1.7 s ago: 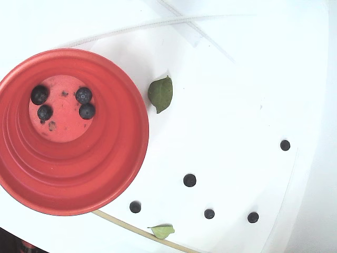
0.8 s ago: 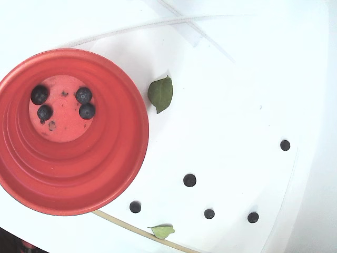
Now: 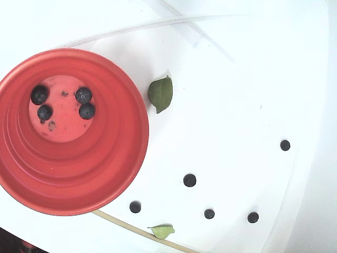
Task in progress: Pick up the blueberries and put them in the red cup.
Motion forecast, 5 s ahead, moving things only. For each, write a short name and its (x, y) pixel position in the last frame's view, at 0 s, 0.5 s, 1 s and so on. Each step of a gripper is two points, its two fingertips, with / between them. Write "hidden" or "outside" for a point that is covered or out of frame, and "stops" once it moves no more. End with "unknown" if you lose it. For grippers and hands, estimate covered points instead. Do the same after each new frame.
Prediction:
gripper with pink fingertips: outside outside outside outside outside outside outside outside (235, 247)/(251, 246) (222, 243)/(241, 242) (208, 232)/(228, 232)

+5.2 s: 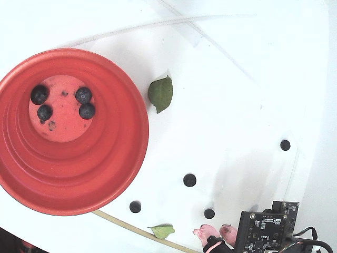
gripper with pink fingertips: (204, 227)/(224, 227) (197, 217)/(218, 218) (192, 208)/(213, 208) (188, 197)/(209, 196) (184, 183)/(206, 183) (181, 178)/(203, 177) (179, 173)/(200, 173) (180, 173)/(200, 172) (181, 175)/(199, 175) (176, 186)/(194, 183) (179, 183)/(198, 180)

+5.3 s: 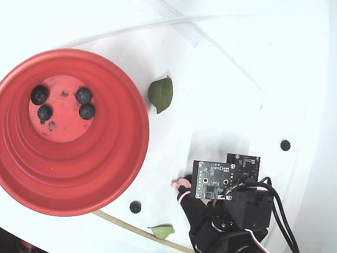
blueberry: (190, 181) (191, 181) (190, 180) (190, 182) (190, 186) (191, 189) (192, 182) (188, 177) (185, 170) (176, 165) (142, 165)
gripper with pink fingertips: (181, 181)/(200, 179) (182, 178)/(200, 176) (180, 177)/(197, 175) (181, 178)/(198, 175) (180, 182)/(198, 180) (181, 185)/(200, 183) (181, 178)/(200, 177) (176, 173)/(197, 170) (170, 166)/(194, 161) (158, 163)/(186, 154) (123, 163)/(154, 151)

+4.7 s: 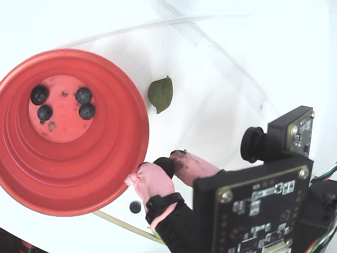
blueberry: (164, 168) (128, 163) (90, 131) (80, 129) (75, 129) stops
gripper with pink fingertips: (144, 167)/(175, 154) (109, 161)/(141, 149) (88, 155)/(128, 144) (116, 164)/(156, 153) (158, 175)/(189, 166) (173, 195)/(201, 187) (164, 211)/(191, 203) (148, 221)/(173, 212) (137, 223)/(160, 215) (134, 218)/(156, 210) (133, 213)/(153, 206)

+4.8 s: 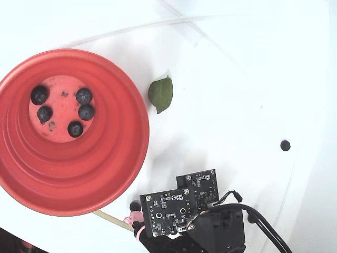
blueberry: (135, 207) (135, 207) (135, 207) (135, 207) hidden hidden hidden hidden hidden hidden (154, 206)
gripper with pink fingertips: (134, 214)/(154, 207) (132, 211)/(152, 204) (130, 210)/(150, 202) (127, 212)/(146, 204) (123, 215)/(142, 207) (121, 214)/(140, 206) (122, 211)/(141, 204) (124, 209)/(142, 203) (126, 209)/(143, 203) (130, 206)/(145, 202) (141, 206)/(156, 202)

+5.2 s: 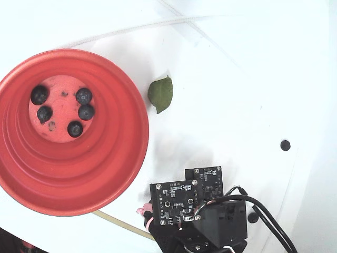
blueberry: (154, 206) (157, 217) (170, 216) (169, 217) (156, 222) (136, 228) (109, 223) (74, 173) (39, 123) (32, 113) (32, 113)
gripper with pink fingertips: (147, 206)/(162, 202) (149, 219)/(166, 213) (161, 218)/(180, 213) (159, 219)/(178, 213) (146, 225)/(167, 218) (125, 231)/(147, 222) (97, 227)/(121, 218) (94, 218)/(122, 210) (92, 208)/(124, 201) (128, 204)/(156, 200) (176, 209)/(198, 208)

